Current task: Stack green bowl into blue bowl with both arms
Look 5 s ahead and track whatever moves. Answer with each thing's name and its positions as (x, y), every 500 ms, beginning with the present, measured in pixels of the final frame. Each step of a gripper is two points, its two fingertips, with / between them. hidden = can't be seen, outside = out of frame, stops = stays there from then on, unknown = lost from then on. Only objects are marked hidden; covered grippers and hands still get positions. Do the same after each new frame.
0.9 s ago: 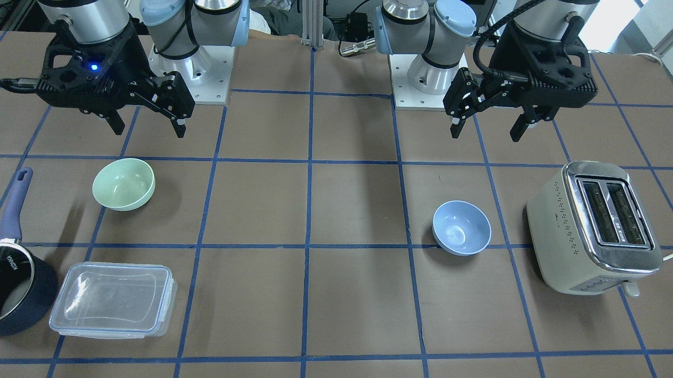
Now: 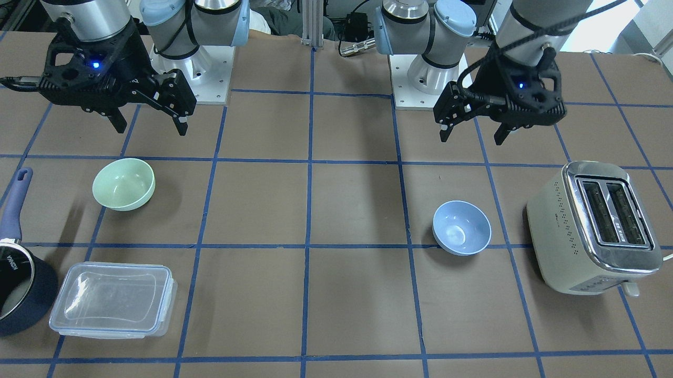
green bowl: (124, 184) (124, 184) (124, 184) (124, 184) (124, 184) (124, 184) (124, 184) (124, 184) (124, 184) (133, 186) (145, 188)
blue bowl: (462, 228) (462, 228) (462, 228) (458, 227) (394, 217) (331, 207) (311, 207) (309, 213) (307, 218) stops
robot's left gripper: (494, 143)/(444, 140) (464, 210)/(424, 209) (449, 226)/(415, 225) (433, 226)/(425, 226) (403, 228)/(401, 228) (296, 210)/(294, 210) (282, 208)/(281, 209) (286, 218)/(284, 218) (309, 224)/(279, 222) (410, 194)/(361, 192) (496, 139)/(445, 134)
robot's right gripper: (183, 131)/(127, 129) (182, 131)/(126, 129) (182, 131)/(127, 129) (183, 133)/(128, 130) (184, 134)/(129, 132) (173, 141)/(120, 142) (129, 154)/(84, 158) (107, 170)/(68, 171) (111, 180)/(79, 180) (103, 183)/(97, 183) (111, 188)/(110, 188)

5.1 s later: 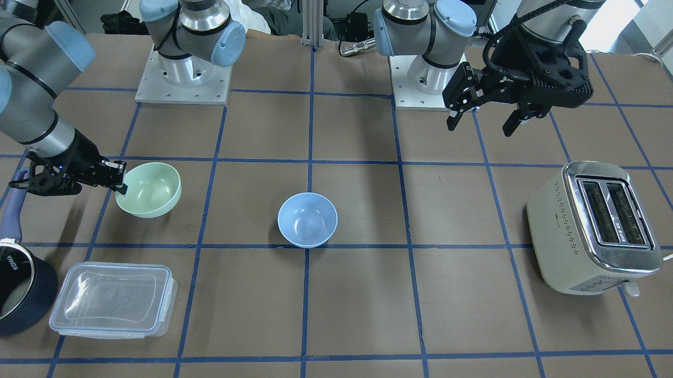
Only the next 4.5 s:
green bowl: (148, 189) (214, 198) (265, 201) (300, 205) (304, 212) stops
robot's left gripper: (502, 135)/(451, 130) (519, 146)/(466, 145) (520, 146)/(468, 146) (511, 144)/(458, 145) stops
robot's right gripper: (124, 190)/(123, 190) (192, 196)/(190, 196) (256, 199)/(255, 199) (275, 202)/(273, 201) (278, 205)/(275, 205) (280, 210)/(254, 208) (256, 176)/(206, 173) (213, 134)/(158, 133) (181, 123)/(126, 119) (180, 115)/(125, 111)

